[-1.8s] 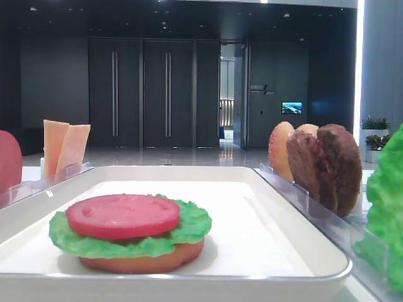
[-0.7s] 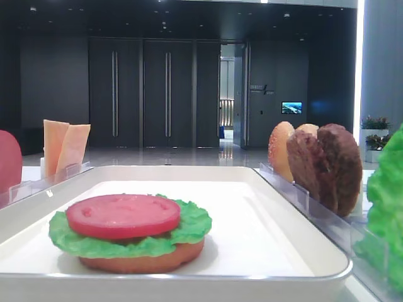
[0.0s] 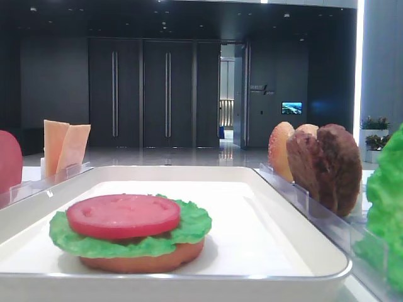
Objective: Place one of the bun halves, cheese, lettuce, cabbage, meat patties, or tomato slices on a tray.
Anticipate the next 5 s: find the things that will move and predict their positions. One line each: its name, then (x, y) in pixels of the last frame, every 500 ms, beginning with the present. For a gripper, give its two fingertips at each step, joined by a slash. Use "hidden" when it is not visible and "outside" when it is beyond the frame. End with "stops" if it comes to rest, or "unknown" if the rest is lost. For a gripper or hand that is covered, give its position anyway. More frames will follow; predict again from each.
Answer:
robot's right gripper: outside outside outside outside (396, 14)/outside (354, 34)/(400, 38) (292, 65)/(334, 70) (265, 86)/(306, 91) (262, 112)/(302, 115) (264, 139)/(305, 140) (272, 144)/(312, 143)

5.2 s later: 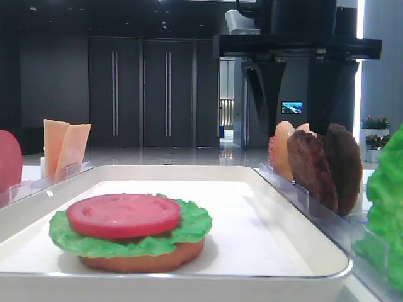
brown meat patty: (312, 172) (312, 172) (312, 172) (315, 171) (320, 165) (324, 140) (307, 96) (255, 67) (167, 57) (110, 62) (85, 60)
robot's right gripper: (272, 144)/(311, 143) (271, 159)/(310, 158) (277, 160)/(308, 159) (295, 167)/(312, 165) (306, 167)/(316, 165) (313, 135)/(323, 134) (294, 86)/(306, 87) (245, 55)/(257, 59) (158, 47)/(170, 55) (116, 49)/(126, 62) (89, 20)/(99, 35)

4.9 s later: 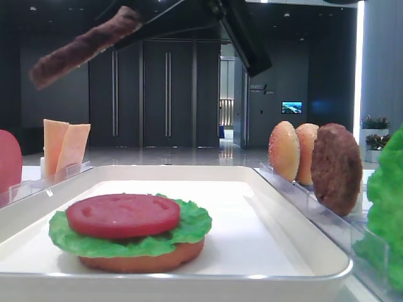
brown meat patty: (86, 48) (82, 99) (92, 125) (103, 164) (109, 187) (109, 187) (119, 201) (123, 207) stops
robot's right gripper: (94, 30)/(104, 45) (90, 75)/(100, 89) (97, 102)/(108, 114) (126, 142)/(136, 153) (118, 164)/(128, 175) (116, 160)/(129, 176) (109, 142)/(152, 191) (151, 109)/(199, 150) (209, 63)/(256, 87) (307, 25)/(353, 38) outside

